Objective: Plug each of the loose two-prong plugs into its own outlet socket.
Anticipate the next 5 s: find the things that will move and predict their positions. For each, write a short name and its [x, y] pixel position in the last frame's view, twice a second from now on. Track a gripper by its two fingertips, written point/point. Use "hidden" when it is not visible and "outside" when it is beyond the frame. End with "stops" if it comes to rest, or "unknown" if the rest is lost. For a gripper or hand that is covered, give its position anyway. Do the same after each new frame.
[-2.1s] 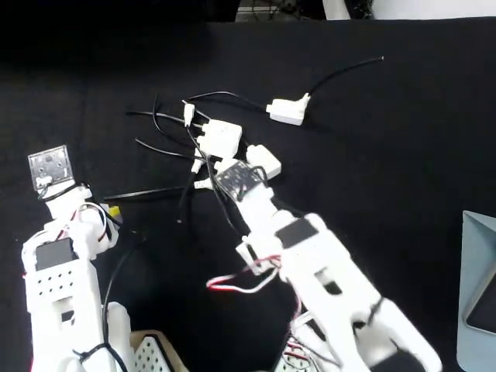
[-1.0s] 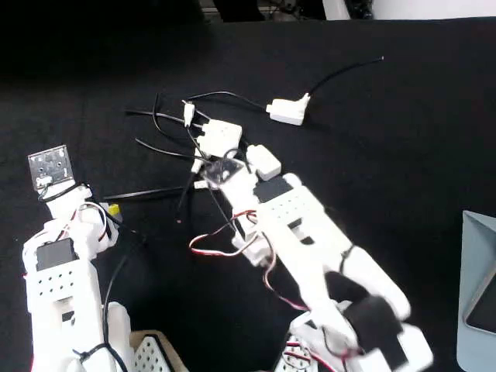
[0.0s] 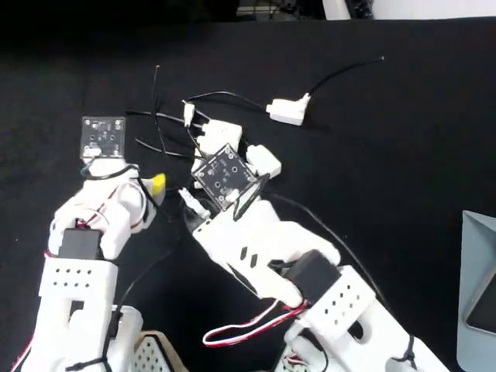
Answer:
white two-prong plug with black cord: [194, 204] [195, 205] [222, 171] [281, 138] [321, 118] stops
white outlet socket with black cord: [222, 131] [222, 131] [222, 131] [222, 131] [222, 131] [223, 128] [224, 115] [224, 105] stops
white outlet socket with black cord: [218, 145] [218, 145] [218, 145] [218, 145] [218, 145] [219, 143] [222, 133] [223, 125] stops
left gripper: [130, 175]/[164, 174] [147, 163]/[186, 167] [129, 164]/[172, 167] [167, 167]/[207, 184] [194, 153]/[226, 174] [202, 138]/[227, 153] [200, 139]/[220, 150] [202, 138]/[214, 148] [214, 153]/[227, 164] [226, 167]/[240, 180] [214, 177]/[227, 189]
right gripper: [187, 212]/[200, 200] [188, 212]/[201, 200] [216, 179]/[229, 172] [271, 138]/[285, 141] [311, 113]/[323, 123] stops

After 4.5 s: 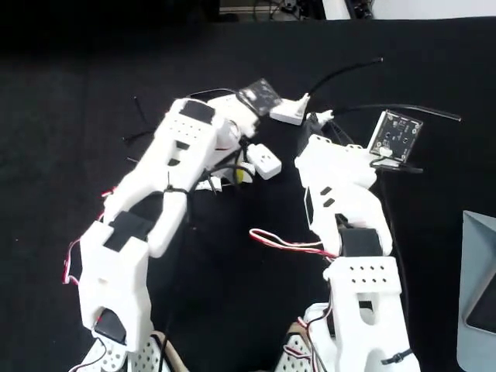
white two-prong plug with black cord: [322, 119] [322, 119] [322, 119] [322, 119] [318, 120] [318, 120] [315, 121] [311, 121] stops
white outlet socket with black cord: [235, 172] hidden hidden hidden hidden [181, 215] [196, 230] [203, 238] [202, 238] [202, 238] [217, 271]
left gripper: [226, 167]/[240, 180] [214, 177]/[227, 189] [202, 188]/[214, 198] [190, 199]/[201, 208] [181, 216]/[192, 224] [157, 201]/[170, 204] [171, 215]/[185, 220] [187, 244]/[201, 253] [184, 233]/[198, 240] [184, 218]/[198, 222] [208, 249]/[221, 257]
right gripper: [312, 114]/[324, 123] [312, 114]/[324, 123] [312, 114]/[324, 123] [312, 114]/[324, 123] [308, 115]/[321, 125] [308, 115]/[320, 125] [305, 116]/[317, 125] [301, 117]/[314, 126] stops

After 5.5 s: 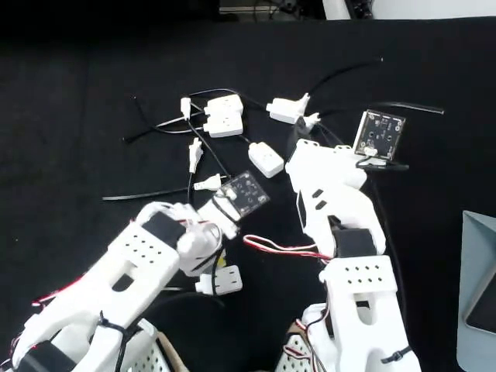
white two-prong plug with black cord: [309, 122] [309, 122] [309, 122] [309, 122] [308, 124] [280, 148] [227, 188] [198, 208] [195, 215] [195, 221] [196, 227]
white outlet socket with black cord: [220, 281] [220, 281] [220, 281] [208, 263] [191, 244] stops
white two-prong plug with black cord: [195, 154] [195, 154] [195, 154] [191, 147] [186, 139] stops
left gripper: [211, 255]/[224, 263] [212, 273]/[226, 284] [212, 283]/[226, 295] [203, 266]/[216, 276] [184, 249]/[197, 257] [155, 239]/[169, 244] [118, 227]/[132, 226] [110, 223]/[125, 220] [113, 194]/[145, 189] [108, 188]/[146, 182] [97, 197]/[136, 189]
right gripper: [300, 118]/[312, 126] [300, 118]/[312, 126] [300, 118]/[312, 126] [300, 118]/[312, 126] [298, 121]/[311, 129] [271, 149]/[284, 151] [220, 195]/[233, 188] [191, 216]/[204, 207] [186, 220]/[201, 212] [186, 225]/[201, 217] [187, 230]/[202, 223]

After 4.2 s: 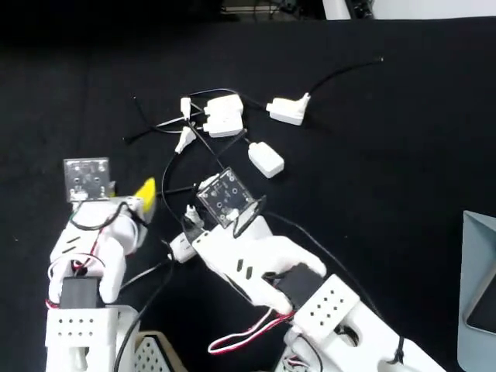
white two-prong plug with black cord: [195, 218] [195, 223] [196, 229] [197, 235] [196, 230] [198, 228] [200, 223] [206, 210] [212, 197] hidden hidden
white outlet socket with black cord: [189, 243] [189, 243] [188, 243] [188, 243] [187, 243] [188, 243] [190, 237] [195, 222] [201, 208] [243, 183] [295, 157]
left gripper: [115, 182]/[153, 177] [103, 191]/[142, 184] [92, 200]/[131, 191] [81, 209]/[121, 198] stops
right gripper: [184, 222]/[200, 214] [186, 227]/[201, 220] [188, 232]/[202, 226] [190, 237]/[203, 232] [190, 233]/[202, 228] [191, 230]/[204, 227] [194, 226]/[206, 222] [201, 213]/[213, 209] [207, 200]/[220, 196] [251, 177]/[264, 176] [304, 151]/[319, 154]

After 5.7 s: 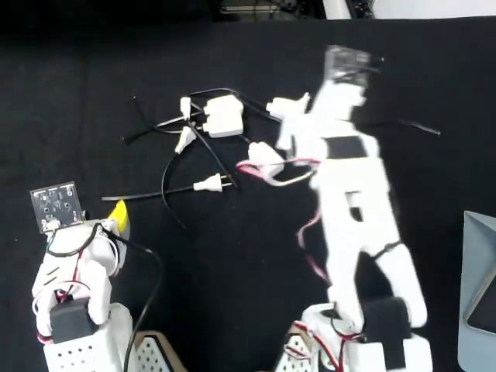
white outlet socket with black cord: [266, 159] [266, 159] hidden hidden [221, 167] [204, 206] [202, 272] stops
white outlet socket with black cord: [223, 125] [223, 125] [223, 125] [222, 115] [217, 133] [217, 133] [217, 133] [217, 133] [217, 133] hidden hidden
right gripper: [294, 138]/[322, 136] [260, 158]/[287, 151] [255, 164]/[277, 153] [257, 149]/[278, 139] [212, 175]/[232, 158] [196, 216]/[214, 197] [199, 216]/[219, 196] [199, 202]/[217, 184] [205, 193]/[217, 177] [210, 203]/[220, 190] [213, 210]/[222, 197]

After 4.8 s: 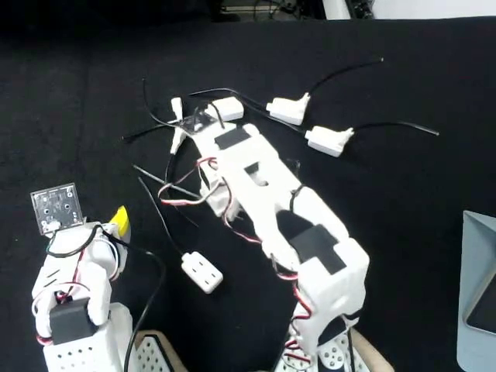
white two-prong plug with black cord: hidden hidden hidden hidden hidden hidden hidden [210, 189] [199, 202] [230, 182] [255, 166]
white two-prong plug with black cord: [179, 138] [179, 138] [179, 138] [179, 138] [179, 138] [177, 137] [175, 136] [170, 134] [166, 140] stops
left gripper: [84, 216]/[124, 205] [84, 216]/[124, 205] [84, 216]/[124, 205] [84, 216]/[124, 205] [84, 216]/[124, 205] [83, 214]/[123, 203] [80, 205]/[119, 194] [81, 180]/[117, 167] [115, 171]/[154, 168] [132, 186]/[173, 192] [146, 198]/[188, 211]
right gripper: [214, 209]/[222, 198] [211, 210]/[221, 197] [211, 210]/[221, 196] [219, 214]/[228, 200] [221, 212]/[229, 201] [220, 207]/[228, 197] [218, 201]/[226, 191] [205, 196]/[216, 186] [192, 210]/[205, 200] [221, 187]/[236, 182] [245, 168]/[260, 168]

